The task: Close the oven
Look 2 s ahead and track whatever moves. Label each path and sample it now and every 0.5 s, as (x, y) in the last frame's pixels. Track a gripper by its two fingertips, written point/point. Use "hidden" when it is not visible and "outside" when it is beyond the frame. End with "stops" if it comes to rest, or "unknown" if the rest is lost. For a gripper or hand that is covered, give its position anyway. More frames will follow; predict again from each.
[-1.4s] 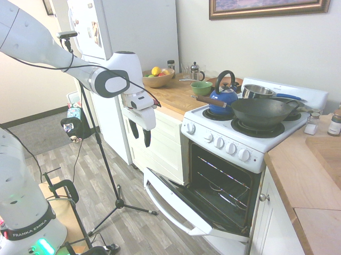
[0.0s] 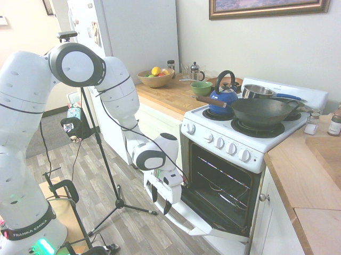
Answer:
white oven door: (194, 208) (195, 207) (201, 203) (209, 195) (214, 191)
gripper: (165, 213)/(156, 202) (169, 210)/(160, 198) (174, 200)/(164, 190) (183, 170)/(173, 162) (177, 147)/(167, 140)

